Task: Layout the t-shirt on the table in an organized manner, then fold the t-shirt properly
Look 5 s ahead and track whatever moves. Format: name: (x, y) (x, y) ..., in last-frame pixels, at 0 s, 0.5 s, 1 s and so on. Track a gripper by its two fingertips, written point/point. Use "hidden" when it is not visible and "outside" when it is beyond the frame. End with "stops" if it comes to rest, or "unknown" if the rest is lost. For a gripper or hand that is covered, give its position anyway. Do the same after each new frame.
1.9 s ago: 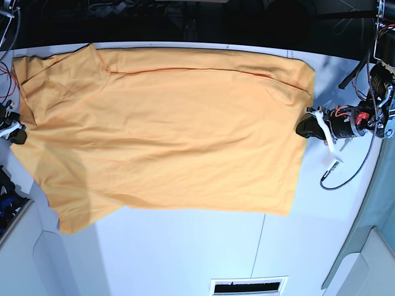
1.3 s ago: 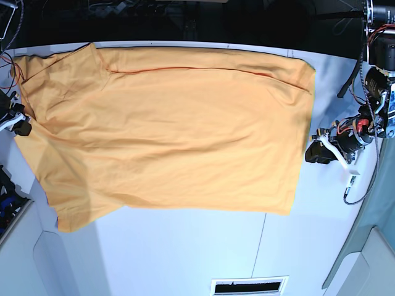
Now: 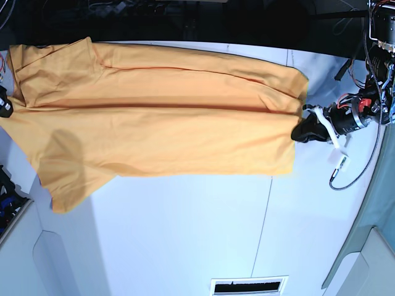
orange t-shirt: (147, 113) (148, 111) (148, 111) (149, 111) (149, 111) (149, 111) (150, 116) (152, 122) (153, 133) (152, 132) (149, 112)
robot's left gripper: (295, 143)/(295, 143) (299, 140)/(291, 136) (301, 140)/(289, 134) (309, 157)/(296, 151) (309, 173)/(295, 173) (284, 168)/(284, 168) (281, 180)/(281, 180) (292, 206)/(291, 206) (295, 230)/(294, 229) (297, 242)/(297, 242) (318, 185)/(317, 185)
robot's right gripper: (5, 126)/(5, 126) outside (13, 185)/(4, 180) (31, 163)/(21, 159) (52, 169)/(42, 166) (53, 169)/(48, 167) (37, 191)/(36, 190) (32, 212)/(31, 212) (30, 211)/(29, 211) (16, 210)/(15, 210) (13, 170)/(13, 169)

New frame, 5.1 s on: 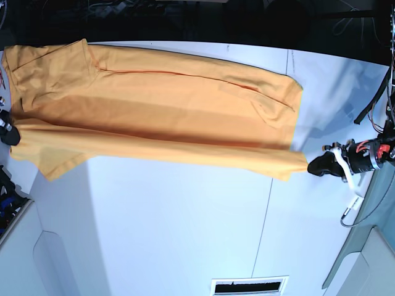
orange t-shirt: (149, 109) (152, 103) (152, 103) (152, 103) (152, 103) (152, 102) (152, 101) (151, 100) (151, 99) (150, 100) (148, 105)
robot's left gripper: (313, 176)/(312, 176) (290, 158)/(290, 158) (291, 158)/(290, 158) (291, 156)/(290, 156) (290, 151)/(289, 151) (290, 151)/(289, 151) (290, 150)/(289, 149) (306, 160)/(299, 158) (312, 128)/(300, 129) (287, 129)/(276, 132) (284, 148)/(270, 152)
robot's right gripper: (13, 156)/(12, 156) (20, 158)/(9, 151) (12, 180)/(1, 172) (40, 167)/(30, 157) (56, 166)/(52, 163) (43, 173)/(42, 173) (47, 106)/(47, 106) (34, 115)/(26, 111) (26, 133)/(17, 129) (39, 133)/(30, 130) (40, 133)/(30, 130)

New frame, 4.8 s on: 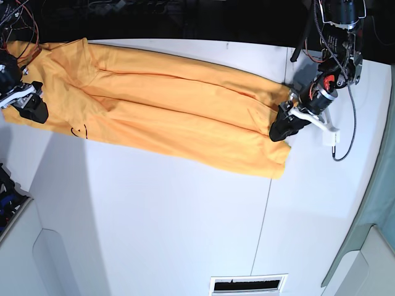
orange t-shirt: (148, 102) (148, 108) (150, 112) (153, 112) (153, 112) (152, 112) (146, 110) (134, 109) (125, 106) (121, 105) (121, 105)
robot's left gripper: (285, 139)/(273, 144) (290, 154)/(275, 159) (312, 154)/(296, 156) (314, 165)/(295, 166) (291, 163)/(271, 163) (280, 156)/(260, 154) (274, 157)/(273, 157) (254, 173)/(252, 172) (163, 148)/(161, 147) (141, 122)/(124, 106) (116, 101)/(102, 83)
robot's right gripper: (40, 133)/(30, 130) (40, 132)/(31, 129) (40, 132)/(31, 129) (40, 132)/(31, 129) (41, 131)/(32, 128) (41, 131)/(32, 128) (41, 131)/(32, 128) (41, 131)/(32, 128) (41, 131)/(32, 128) (39, 130)/(24, 124) (17, 108)/(2, 100)

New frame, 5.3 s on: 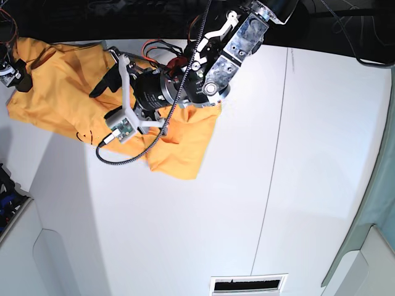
orange t-shirt: (121, 105) (121, 105) (121, 105) (121, 105) (121, 105) (121, 105) (121, 106) (121, 107) (115, 106) (102, 104) (63, 106)
robot's left gripper: (110, 127)/(94, 105) (206, 152)/(205, 151) (167, 108)/(167, 108) (175, 152)/(174, 151) (171, 148)/(170, 148) (110, 130)/(109, 129) (126, 161)/(125, 160) (181, 171)/(180, 170) (246, 158)/(246, 158) (251, 124)/(250, 124) (232, 108)/(231, 108)
robot's right gripper: (25, 101)/(13, 91) (25, 103)/(13, 93) (24, 111)/(13, 101) (25, 110)/(13, 100) (25, 110)/(14, 99) (25, 110)/(14, 99) (19, 110)/(8, 100) (45, 103)/(32, 95) (42, 95)/(39, 94) (20, 96)/(19, 95) outside

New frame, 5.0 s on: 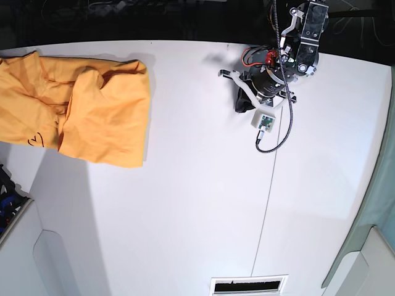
orange t-shirt: (63, 106) (72, 125) (95, 122) (107, 120) (107, 120) (107, 120) (107, 119) (106, 119) (105, 120) (103, 125) (131, 126)
robot's left gripper: (232, 108)/(231, 108) (228, 107)/(228, 107) (199, 98)/(198, 97) (201, 99)/(200, 99) (203, 101)/(202, 100) (197, 95)/(196, 94) (186, 131)/(185, 130) (126, 91)/(125, 90) (126, 90)/(125, 89) (133, 116)/(133, 116) (179, 153)/(178, 153)
robot's right gripper: outside (0, 160)/outside (87, 147)/(85, 147) (157, 130)/(135, 142) (92, 168)/(70, 172) (87, 132)/(86, 132) (102, 119)/(102, 119) (59, 188)/(59, 188) (67, 180)/(67, 180) (59, 139)/(59, 139) (108, 112)/(108, 112)

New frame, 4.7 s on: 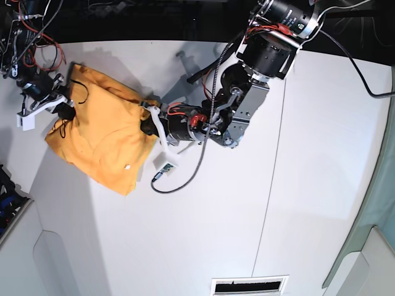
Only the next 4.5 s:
orange t-shirt: (102, 128) (150, 126) (169, 124) (171, 121) (174, 120) (175, 116) (175, 113) stops
robot's left gripper: (146, 134)/(145, 134) (198, 160)/(197, 160) (217, 184)/(216, 183) (175, 129)/(175, 129) (186, 116)/(186, 115) (185, 119)/(185, 119) (215, 126)/(214, 126) (267, 10)/(266, 9) outside unknown
robot's right gripper: (70, 128)/(70, 128) (138, 105)/(138, 105) (127, 128)/(127, 128) (109, 145)/(109, 145) (114, 136)/(114, 136) (119, 114)/(119, 114) (77, 121)/(77, 121) (83, 40)/(83, 40) outside unknown

